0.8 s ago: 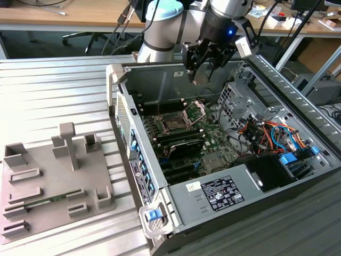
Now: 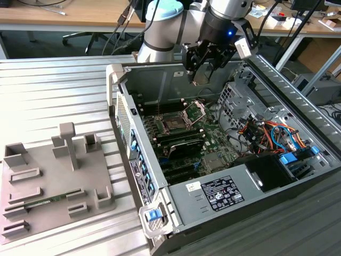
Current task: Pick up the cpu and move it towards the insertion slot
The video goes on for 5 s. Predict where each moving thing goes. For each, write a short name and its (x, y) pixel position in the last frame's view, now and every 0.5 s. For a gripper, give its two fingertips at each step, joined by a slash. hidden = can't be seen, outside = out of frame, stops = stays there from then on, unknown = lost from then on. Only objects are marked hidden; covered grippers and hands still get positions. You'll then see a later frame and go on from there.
black robot gripper: (191, 83)/(209, 80) (190, 83)/(209, 81) (190, 84)/(209, 82) (190, 84)/(208, 82) (190, 85)/(208, 83) (189, 86)/(208, 84) (189, 86)/(207, 84) stops

